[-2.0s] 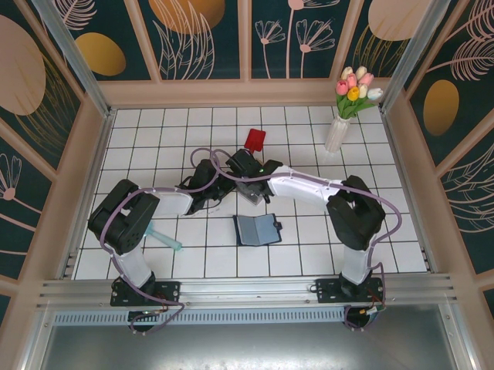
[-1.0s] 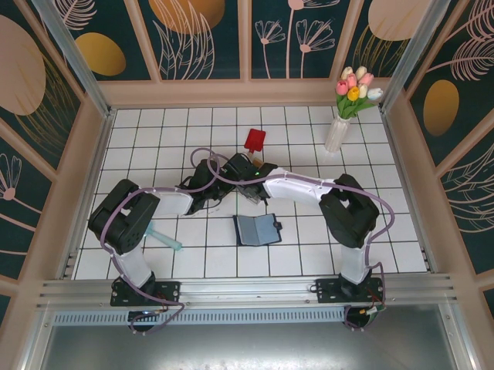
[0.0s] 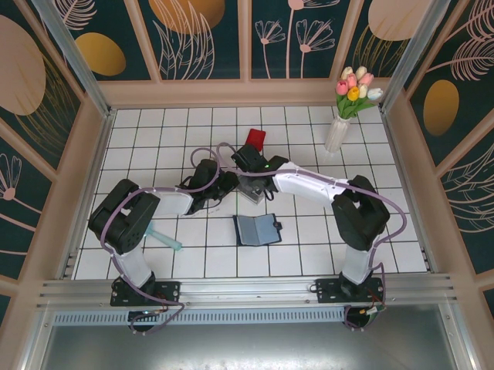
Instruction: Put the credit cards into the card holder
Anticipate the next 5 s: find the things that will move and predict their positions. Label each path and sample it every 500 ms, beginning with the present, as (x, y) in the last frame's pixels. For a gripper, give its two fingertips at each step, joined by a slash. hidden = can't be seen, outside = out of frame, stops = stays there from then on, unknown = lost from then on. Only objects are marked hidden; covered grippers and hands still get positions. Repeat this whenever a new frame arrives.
black credit card: hidden hidden hidden hidden hidden hidden hidden hidden (250, 183) (258, 170) (264, 161)
robot's left gripper: (233, 183)/(237, 180) (233, 183)/(237, 180) (233, 183)/(237, 180) (233, 183)/(237, 179) (233, 183)/(237, 179) (233, 183)/(237, 179) (233, 182)/(237, 179) (233, 182)/(237, 179) (230, 184)/(236, 180) (224, 181)/(233, 175) (239, 169)/(247, 162)
robot's right gripper: (249, 181)/(256, 177) (251, 187)/(258, 181) (252, 181)/(258, 176) (254, 179)/(254, 179) (248, 181)/(252, 179) (250, 186)/(258, 180) (254, 181)/(258, 178) (254, 181)/(254, 181) (253, 177)/(253, 177) (260, 171)/(260, 171) (274, 161)/(274, 161)

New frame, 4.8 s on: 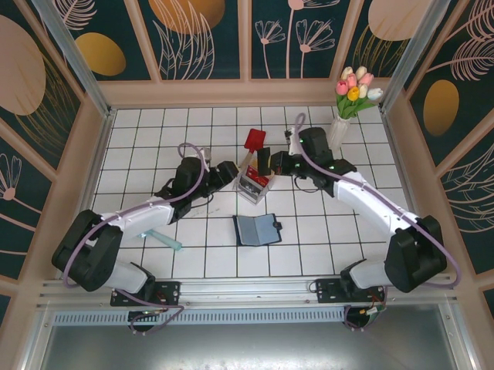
black credit card: (264, 161) (264, 159) (263, 158) (267, 163) (276, 176) (282, 190) (281, 197) (281, 199) (280, 202) (274, 210) (269, 218)
robot's left gripper: (228, 175)/(237, 168) (251, 164)/(256, 158) (255, 157)/(255, 157) (255, 157)/(255, 157) (241, 168)/(247, 160) (218, 199)/(229, 190) (207, 199)/(217, 187) (204, 201)/(214, 188) (203, 202)/(214, 190) (210, 214)/(222, 204) (229, 226)/(238, 221)
robot's right gripper: (270, 162)/(270, 162) (272, 160)/(272, 160) (271, 159)/(271, 160) (270, 158)/(270, 158) (283, 164)/(283, 165) (286, 190)/(287, 190) (286, 198)/(286, 198) (286, 200)/(286, 200) (286, 202)/(286, 202) (279, 212)/(279, 212) (272, 221)/(272, 221)

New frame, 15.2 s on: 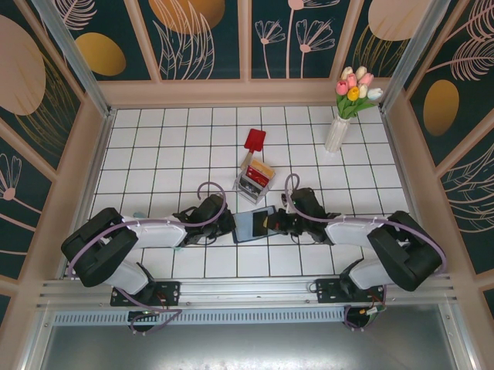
black credit card: (261, 224) (255, 224) (262, 222) (259, 226) (255, 224) (261, 228) (254, 227) (254, 226) (252, 225) (247, 224) (246, 223)
robot's right gripper: (266, 224)/(266, 224) (260, 225)/(260, 225) (270, 221)/(270, 222) (264, 226)/(265, 226) (259, 224)/(260, 224) (266, 228)/(267, 229) (258, 226)/(258, 226) (260, 222)/(260, 222) (257, 225)/(257, 225) (254, 223)/(254, 223) (250, 222)/(252, 223)

